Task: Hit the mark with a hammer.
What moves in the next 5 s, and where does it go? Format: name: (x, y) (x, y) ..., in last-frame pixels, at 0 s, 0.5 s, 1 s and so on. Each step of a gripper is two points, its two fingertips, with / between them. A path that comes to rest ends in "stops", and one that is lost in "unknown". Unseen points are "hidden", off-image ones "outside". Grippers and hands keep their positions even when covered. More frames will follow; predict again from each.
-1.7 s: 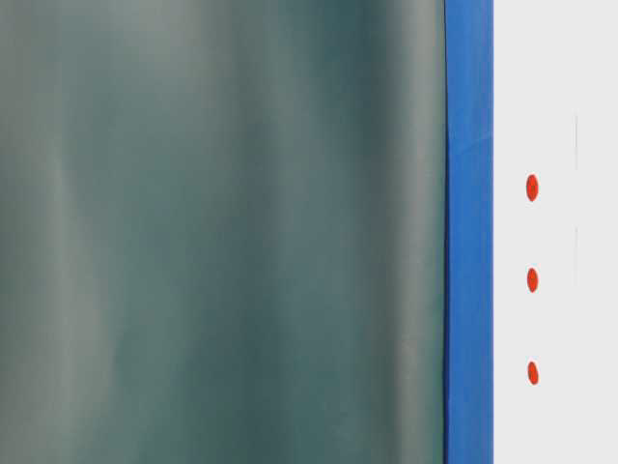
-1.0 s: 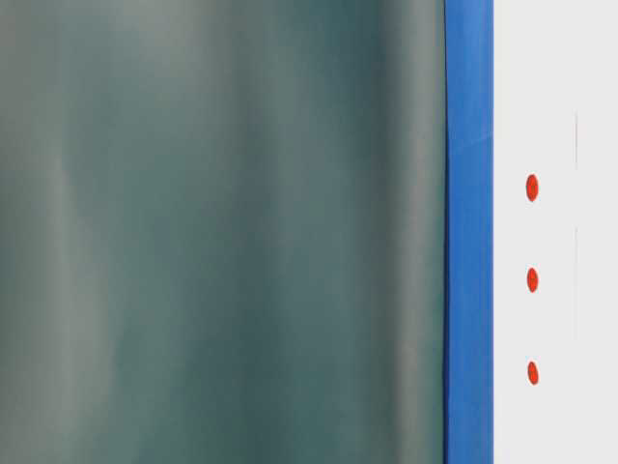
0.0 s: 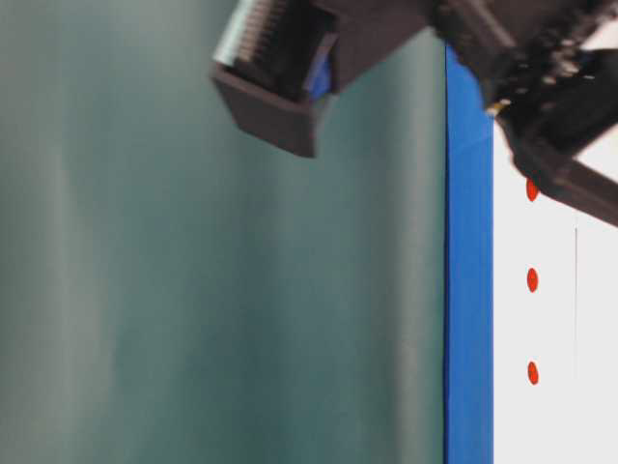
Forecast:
wooden mallet: hidden hidden hidden (456, 338) (399, 311) (316, 291) (239, 285) (195, 291) stops
robot's right gripper: outside outside outside (589, 287)/(578, 287) (390, 266)/(389, 265) (333, 260)/(329, 258) (244, 288)/(231, 288) (209, 295)/(190, 295) stops

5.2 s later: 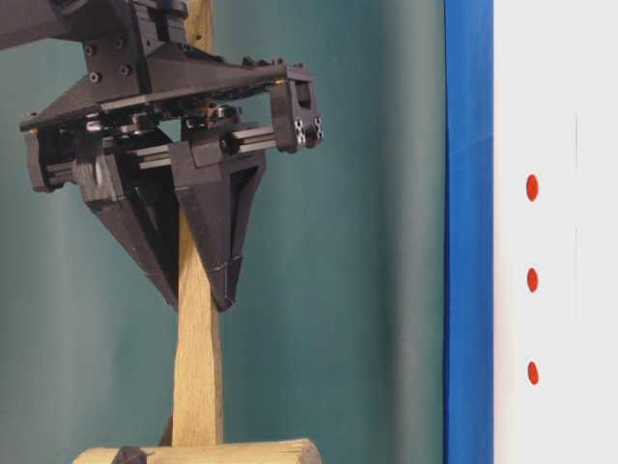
wooden mallet: (198, 289) (201, 288) (211, 291) (222, 295) (229, 300) (241, 300) (247, 295) (270, 279) (292, 263) (289, 254) (285, 245)
robot's left gripper: (164, 453)/outside (159, 461)/outside (159, 462)/outside (166, 462)/outside outside outside outside outside outside outside outside
robot's right gripper: (212, 294)/(193, 294) (212, 294)/(194, 294) (225, 293)/(185, 294) (257, 271)/(159, 274) (287, 230)/(252, 239) (266, 248)/(251, 250) (267, 250)/(265, 250) (270, 248)/(268, 249) (285, 205)/(283, 206) (281, 167)/(281, 168) (276, 186)/(275, 185)

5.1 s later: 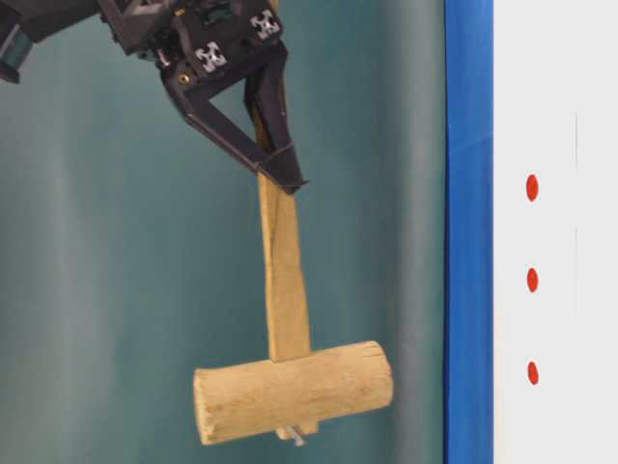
wooden mallet: (284, 244) (336, 256) (433, 247) (328, 195) (387, 162) (359, 143) (304, 102) (304, 77) (339, 69) (328, 76) (320, 185)
robot's right gripper: (285, 189)/(284, 187) (352, 201)/(350, 199) (426, 199)/(423, 197) (290, 131)/(289, 131) (392, 106)/(390, 106) (396, 94)/(394, 94) (292, 22)/(293, 24) outside (365, 7)/(364, 9) (333, 11)/(333, 13) (315, 112)/(315, 113)

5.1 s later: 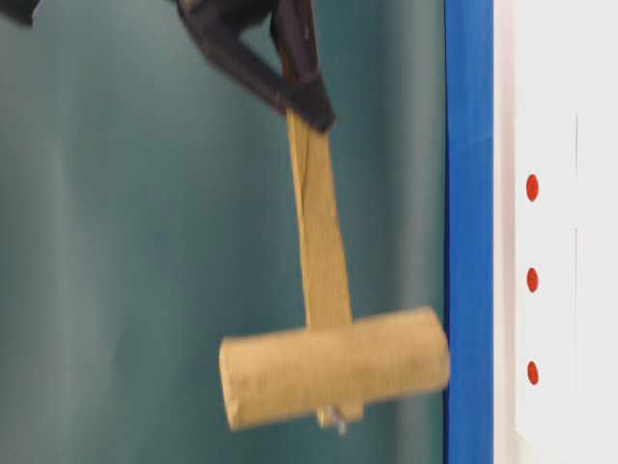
wooden mallet: (319, 208) (311, 247) (306, 271) (297, 277) (293, 281) (300, 282) (312, 282) (315, 288) (289, 295) stops
robot's left gripper: outside outside outside (264, 431)/outside (269, 423)/(273, 441) (270, 423)/(274, 442) (272, 423)/(276, 442) (277, 435)/(262, 450) (280, 458)/(218, 461) outside/(201, 462) outside/(202, 462)
robot's right gripper: (311, 144)/(311, 144) (302, 218)/(302, 217) (300, 219)/(301, 218) (289, 225)/(289, 224) (288, 225)/(289, 224) (287, 226)/(287, 225) (271, 237)/(271, 226) (272, 237)/(262, 229) (296, 225)/(271, 224) (316, 222)/(282, 225) (317, 242)/(303, 243)

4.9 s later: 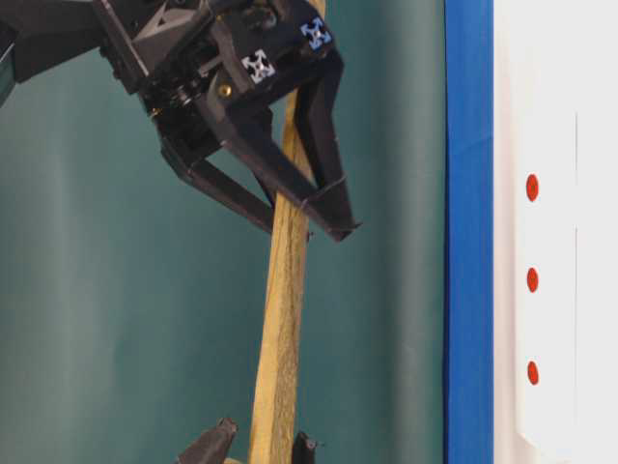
wooden mallet: (284, 298) (293, 295) (297, 295) (302, 294) (323, 251) (324, 224) (391, 258) (502, 291) (558, 307) hidden hidden
robot's left gripper: outside outside/(205, 462) outside outside outside outside outside outside outside stops
robot's right gripper: (326, 236)/(301, 239) (322, 244)/(315, 245) (325, 243)/(317, 244) (325, 243)/(318, 243) (335, 161)/(330, 164) (327, 140)/(323, 143) (389, 154)/(385, 157) (538, 185)/(523, 186) (601, 194)/(582, 195) outside outside

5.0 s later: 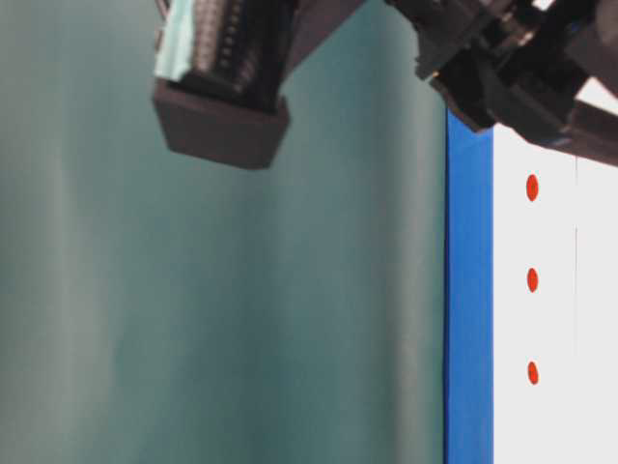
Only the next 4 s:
robot's right gripper: outside outside outside outside/(569, 179) (480, 174)/(432, 172) (366, 139)/(348, 130) outside/(263, 12) outside outside

